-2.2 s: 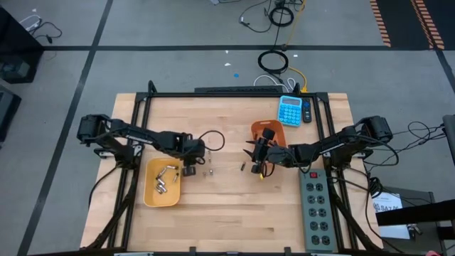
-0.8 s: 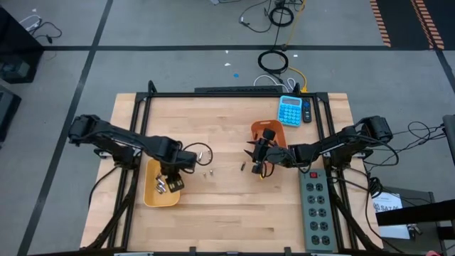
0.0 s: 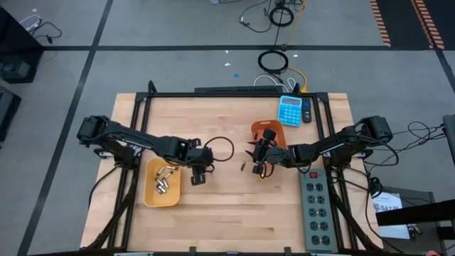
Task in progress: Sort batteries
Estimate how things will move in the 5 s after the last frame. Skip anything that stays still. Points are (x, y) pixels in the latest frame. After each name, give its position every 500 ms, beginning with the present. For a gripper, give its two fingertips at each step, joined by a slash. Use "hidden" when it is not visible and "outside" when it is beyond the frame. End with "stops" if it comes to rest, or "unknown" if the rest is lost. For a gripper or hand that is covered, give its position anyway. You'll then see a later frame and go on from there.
robot's left gripper: (206, 161)/(206, 168) (201, 171)/(201, 177) (204, 168)/(206, 178) (205, 170)/(207, 179) (206, 174)/(206, 175) (194, 182)/(194, 184) (172, 178)/(173, 179) (173, 177)/(174, 179) (173, 177)/(175, 182) (176, 177)/(179, 182) (168, 179)/(171, 186)

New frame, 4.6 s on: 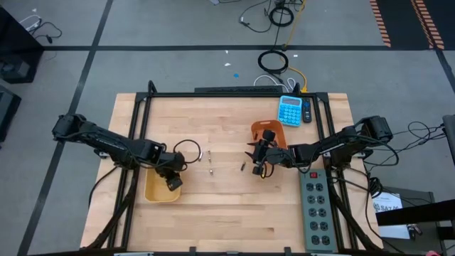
robot's left gripper: (176, 176)/(179, 182) (167, 178)/(171, 186) (184, 162)/(185, 171) (196, 151)/(200, 160) (204, 167)/(205, 176) (208, 167)/(210, 175) (213, 167)/(215, 175) (214, 170)/(214, 173) (189, 179)/(190, 181) (166, 165)/(167, 167) (166, 168)/(169, 175)

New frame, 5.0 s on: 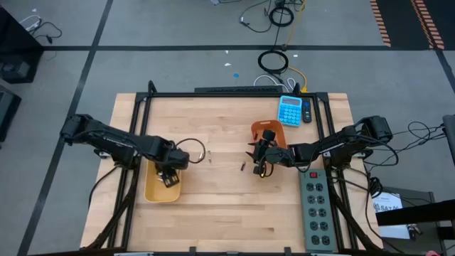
slim silver battery: (209, 154) (209, 154) hidden hidden hidden hidden hidden hidden hidden (168, 172) (168, 172)
robot's left gripper: (166, 168)/(169, 175) (195, 150)/(195, 158) (201, 146)/(201, 155) (207, 148)/(207, 155) (211, 148)/(211, 155) (212, 151)/(212, 153) (211, 143)/(211, 144) (175, 165)/(176, 166) (178, 164)/(180, 169) (202, 149)/(203, 158) (210, 152)/(211, 162)

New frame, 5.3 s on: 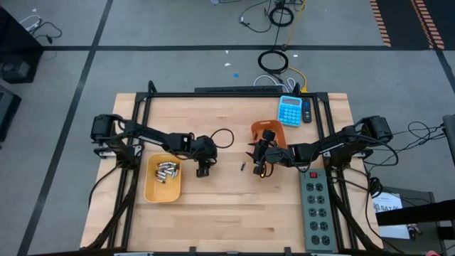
long silver battery: hidden hidden hidden (200, 156) hidden hidden hidden hidden hidden (170, 167) (170, 167)
robot's left gripper: (212, 156)/(213, 165) (210, 161)/(210, 162) (174, 164)/(174, 166) (187, 162)/(189, 170) (200, 149)/(204, 156) (202, 156)/(203, 158) (203, 156)/(204, 157) (175, 165)/(176, 170) (189, 163)/(189, 171) (210, 142)/(212, 150) (204, 148)/(206, 156)
robot's right gripper: (246, 151)/(248, 144) (246, 151)/(248, 144) (246, 151)/(248, 144) (246, 151)/(248, 144) (246, 151)/(248, 144) (246, 151)/(248, 144) (246, 151)/(248, 145) (246, 151)/(248, 145) (246, 155)/(247, 148) (244, 165)/(244, 157) (242, 170)/(239, 163)

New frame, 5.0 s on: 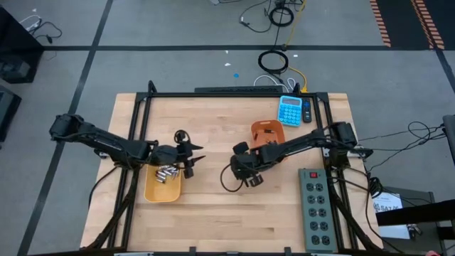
robot's left gripper: (204, 148)/(206, 156) (201, 148)/(203, 157) (203, 148)/(204, 157) (205, 138)/(206, 147) (206, 131)/(207, 140) (205, 129)/(207, 137) (189, 122)/(192, 129) (183, 127)/(186, 134) (181, 132)/(183, 138) (182, 136)/(184, 142) (178, 130)/(182, 137)
robot's right gripper: (242, 170)/(239, 163) (243, 167)/(240, 161) (243, 167)/(243, 167) (236, 161)/(236, 161) (247, 148)/(247, 148) (264, 144)/(268, 140) (272, 136)/(275, 131) (284, 129)/(285, 127) (290, 129)/(290, 128) stops

